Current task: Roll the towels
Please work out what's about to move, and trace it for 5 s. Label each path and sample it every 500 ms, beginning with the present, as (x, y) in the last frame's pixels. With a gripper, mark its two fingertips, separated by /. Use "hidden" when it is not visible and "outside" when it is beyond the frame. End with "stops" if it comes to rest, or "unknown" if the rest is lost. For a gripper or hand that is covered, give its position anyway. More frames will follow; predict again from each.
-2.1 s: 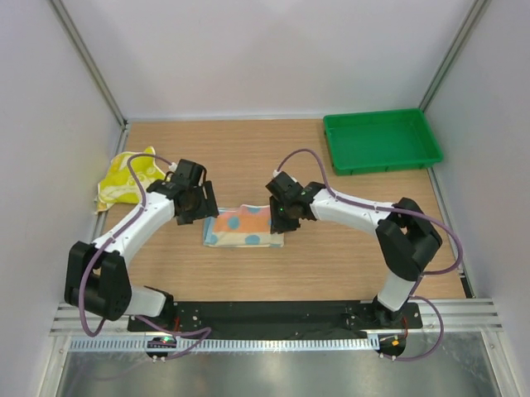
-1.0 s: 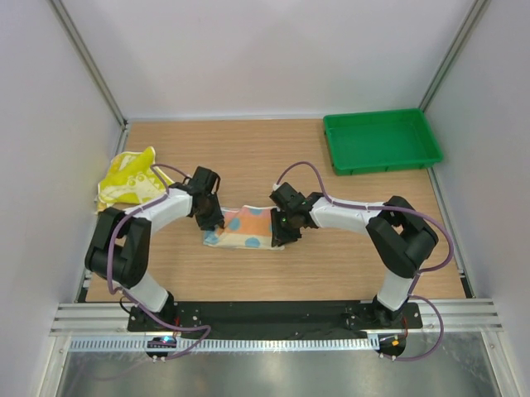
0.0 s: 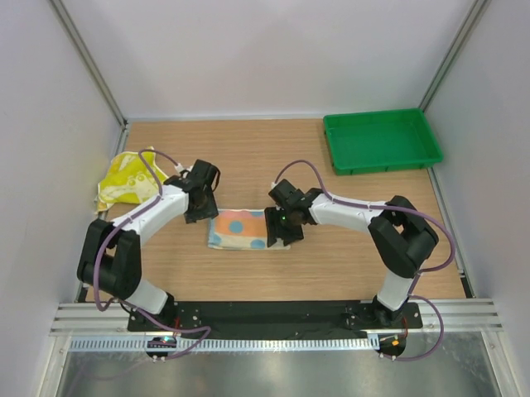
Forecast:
robot's left gripper: (197, 221)/(211, 217) (213, 224)/(223, 221) (213, 242)/(222, 240) (213, 241)/(222, 239) (213, 241)/(222, 239) (214, 239)/(223, 237) (212, 234)/(221, 233) (199, 224)/(221, 223) (224, 214)/(246, 218) (272, 232)/(292, 239) (280, 237)/(292, 241)
robot's right gripper: (269, 245)/(284, 243) (272, 215)/(272, 215) (281, 222)/(281, 222) (291, 220)/(291, 220) (257, 240)/(257, 240) (270, 244)/(270, 244) (281, 247)/(281, 247) (290, 234)/(300, 237) (324, 216)/(340, 222) (345, 215)/(363, 222) (347, 216)/(365, 223)

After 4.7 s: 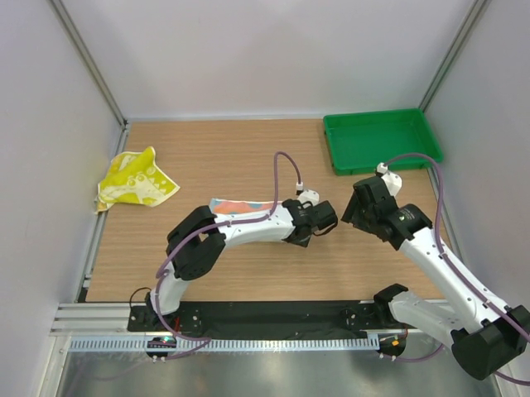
orange towel with blue dots: (246, 221) (246, 221) (244, 223) (242, 226) (242, 227) (242, 228) (242, 228) (243, 227) (241, 226) (237, 226) (234, 227)
robot's left gripper: (279, 233)/(295, 238) (281, 236)/(291, 239) (278, 242)/(278, 242) (275, 247)/(275, 247) (275, 246)/(275, 246) (274, 245)/(274, 245) (275, 247)/(275, 247) (274, 251)/(274, 251) (263, 244)/(263, 244) (251, 245)/(251, 245) (241, 250)/(241, 250)
robot's right gripper: (347, 215)/(365, 222) (347, 217)/(365, 223) (322, 211)/(348, 221) (286, 220)/(304, 233) (273, 221)/(284, 229) (280, 223)/(280, 224) (281, 215)/(302, 224) (295, 209)/(317, 216) (289, 209)/(309, 216) (276, 214)/(295, 218) (264, 223)/(275, 224)

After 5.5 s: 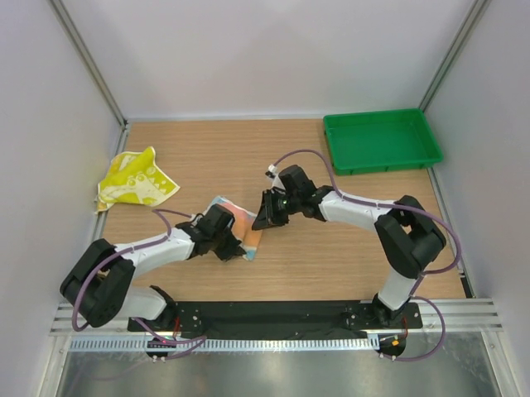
robot's left gripper: (243, 252)/(243, 252) (243, 249)/(243, 249) (242, 249)/(242, 249) (247, 246)/(247, 246) (250, 246)/(250, 246) (251, 247)/(251, 247) (245, 249)/(256, 247) (254, 241)/(267, 245) (265, 248)/(275, 253) (259, 245)/(270, 251) (257, 250)/(267, 254)
robot's right gripper: (253, 227)/(255, 228) (252, 230)/(253, 230) (264, 221)/(265, 221) (281, 218)/(283, 218) (271, 231)/(286, 234) (259, 235)/(269, 237) (262, 236)/(265, 236) stops

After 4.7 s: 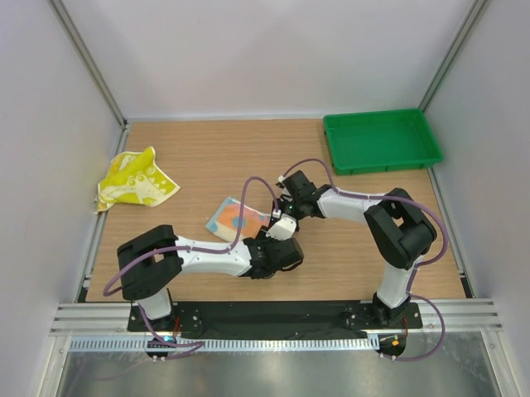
orange towel with blue dots: (241, 225) (241, 225) (244, 229) (249, 231) (256, 232) (260, 234) (261, 236) (260, 235) (258, 233) (257, 229) (253, 226)
robot's left gripper: (259, 246)/(270, 252) (258, 250)/(266, 254) (262, 253)/(264, 254) (266, 259)/(269, 260) (267, 257)/(269, 258) (274, 263)/(276, 264) (279, 255)/(281, 255) (275, 256)/(277, 255) (272, 254)/(273, 253) (271, 249)/(272, 247) (260, 249)/(265, 245)
robot's right gripper: (266, 237)/(269, 238) (263, 237)/(266, 238) (262, 237)/(270, 240) (271, 233)/(283, 237) (281, 231)/(294, 235) (299, 216)/(317, 219) (294, 224)/(310, 228) (285, 231)/(298, 236) (284, 231)/(295, 236) (275, 234)/(280, 236) (272, 234)/(275, 235)

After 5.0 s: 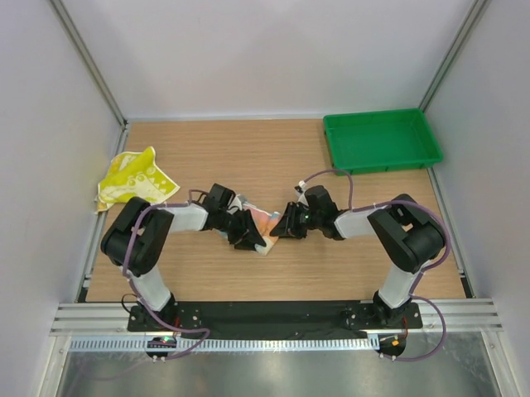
orange towel with blue dots: (253, 226) (252, 229) (251, 232) (250, 233) (247, 233) (246, 233) (247, 233) (249, 235) (254, 240) (259, 245) (255, 244)
robot's left gripper: (258, 249)/(265, 244) (238, 241)/(254, 238) (255, 239)/(272, 247) (261, 249)/(277, 258) (258, 251)/(273, 260) (256, 251)/(265, 256) (260, 247)/(264, 249) (262, 253)/(265, 254) (263, 258)/(266, 260) (270, 265)/(272, 265) (264, 259)/(266, 258)
robot's right gripper: (272, 234)/(275, 235) (269, 234)/(272, 235) (266, 238)/(269, 239) (266, 239)/(270, 240) (265, 240)/(269, 241) (263, 239)/(267, 240) (267, 235)/(275, 237) (271, 230)/(285, 235) (282, 225)/(297, 229) (298, 226)/(315, 229) (291, 234)/(306, 238)

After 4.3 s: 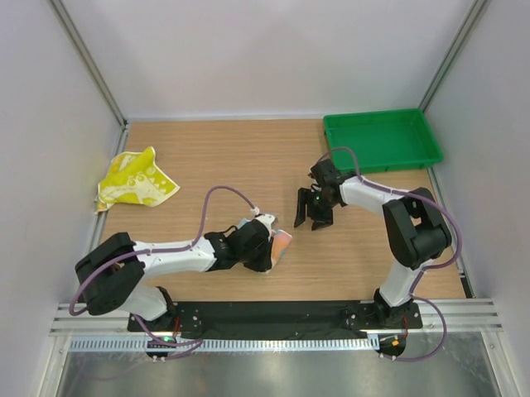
orange towel with blue dots: (260, 245) (257, 244) (253, 244) (249, 242) (246, 242) (245, 241) (243, 240) (243, 241) (244, 245) stops
robot's left gripper: (268, 264)/(271, 265) (268, 262)/(270, 262) (261, 258)/(263, 256) (254, 256)/(256, 254) (253, 256)/(254, 255) (252, 256)/(253, 254) (249, 255)/(251, 253) (234, 255)/(244, 250) (244, 248)/(257, 250) (254, 260)/(267, 266) (250, 261)/(263, 267)
robot's right gripper: (295, 226)/(312, 228) (292, 228)/(307, 232) (286, 232)/(299, 237) (271, 237)/(282, 241) (261, 235)/(270, 238) (257, 235)/(267, 238) (260, 237)/(263, 238) (258, 238)/(262, 239) (260, 242)/(264, 242) stops

